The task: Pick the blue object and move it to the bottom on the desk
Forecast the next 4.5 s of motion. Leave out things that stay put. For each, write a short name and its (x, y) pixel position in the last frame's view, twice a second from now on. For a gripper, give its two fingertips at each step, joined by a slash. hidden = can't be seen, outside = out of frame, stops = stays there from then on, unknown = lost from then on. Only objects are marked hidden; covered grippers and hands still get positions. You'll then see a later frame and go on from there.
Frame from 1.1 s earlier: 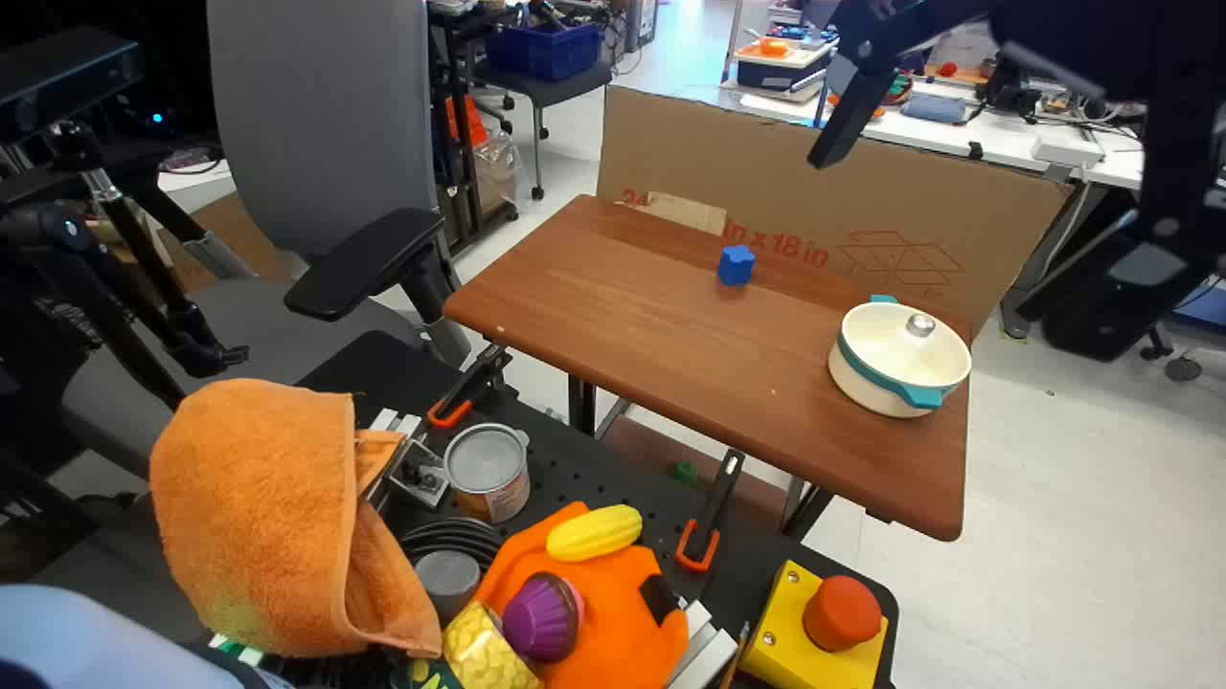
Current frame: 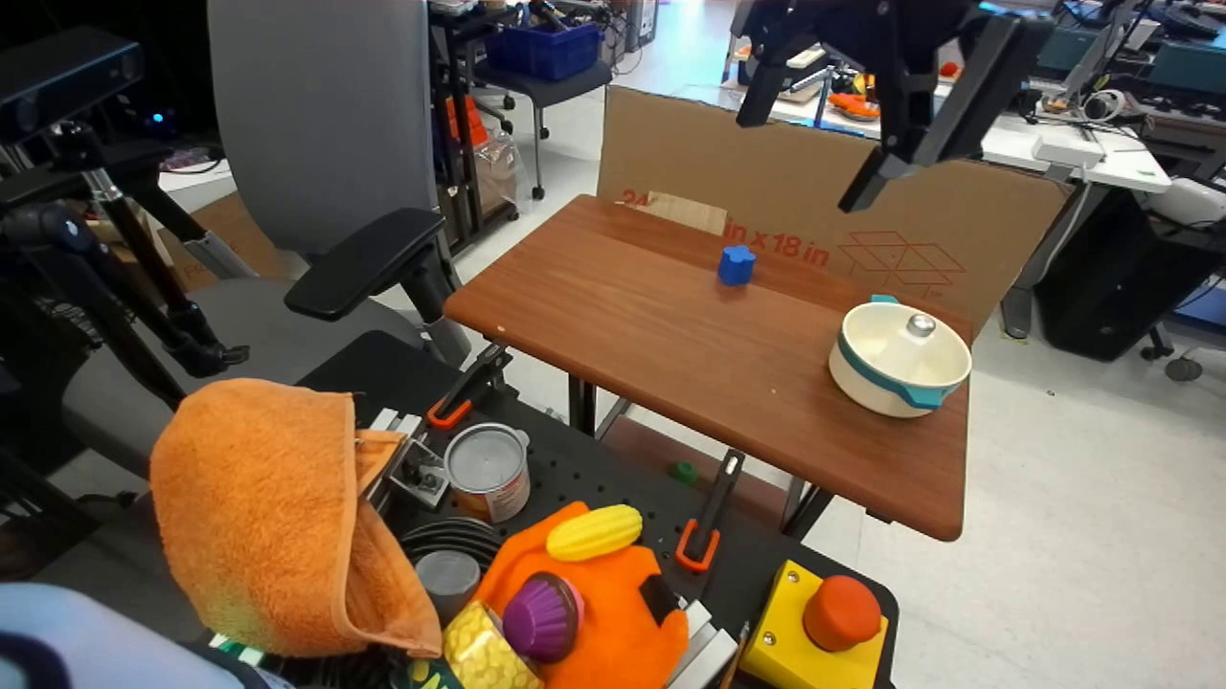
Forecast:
blue block: (736, 266) (736, 266) (736, 266) (736, 266) (736, 266) (737, 255) (739, 233) (682, 247) (634, 316) (632, 325)
gripper: (852, 206)/(756, 130) (822, 202)/(762, 158) (779, 233)/(739, 201) (762, 245)/(728, 219) (759, 280)/(727, 257) (743, 280)/(726, 269) (750, 248)/(731, 239) (695, 258)/(670, 250) (644, 328)/(620, 318) (650, 351)/(603, 330)

